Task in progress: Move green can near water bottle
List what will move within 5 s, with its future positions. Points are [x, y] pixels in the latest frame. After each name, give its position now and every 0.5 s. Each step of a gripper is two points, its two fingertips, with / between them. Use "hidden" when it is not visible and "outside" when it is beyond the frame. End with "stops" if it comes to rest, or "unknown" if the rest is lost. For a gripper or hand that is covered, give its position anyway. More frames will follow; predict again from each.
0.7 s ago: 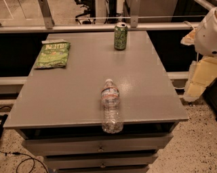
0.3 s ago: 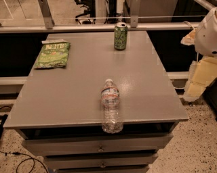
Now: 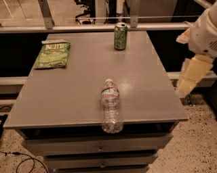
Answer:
robot gripper with yellow fingers: [180, 94]/[178, 40] [157, 75]/[163, 31] [141, 59]/[152, 23] [132, 51]/[146, 19] [129, 49]/[144, 22] [123, 47]/[140, 25] [118, 43]/[134, 26] [113, 42]/[126, 26] [113, 40]/[120, 29] [114, 39]/[117, 32] [115, 39]/[118, 32]

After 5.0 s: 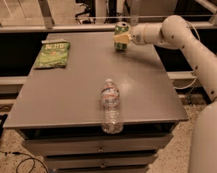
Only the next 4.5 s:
green soda can: [121, 36] [122, 35] [122, 33] [126, 45] [131, 56] [131, 67] [129, 76] [128, 77] [128, 78] [129, 79]
robot gripper with yellow fingers: [115, 39]/[118, 32] [115, 38]/[118, 31] [115, 36]/[119, 29] [119, 48]/[123, 40] [123, 60]/[127, 50] [122, 72]/[127, 60] [121, 80]/[125, 67] [120, 83]/[126, 66] [123, 89]/[131, 64] [132, 91]/[140, 59]

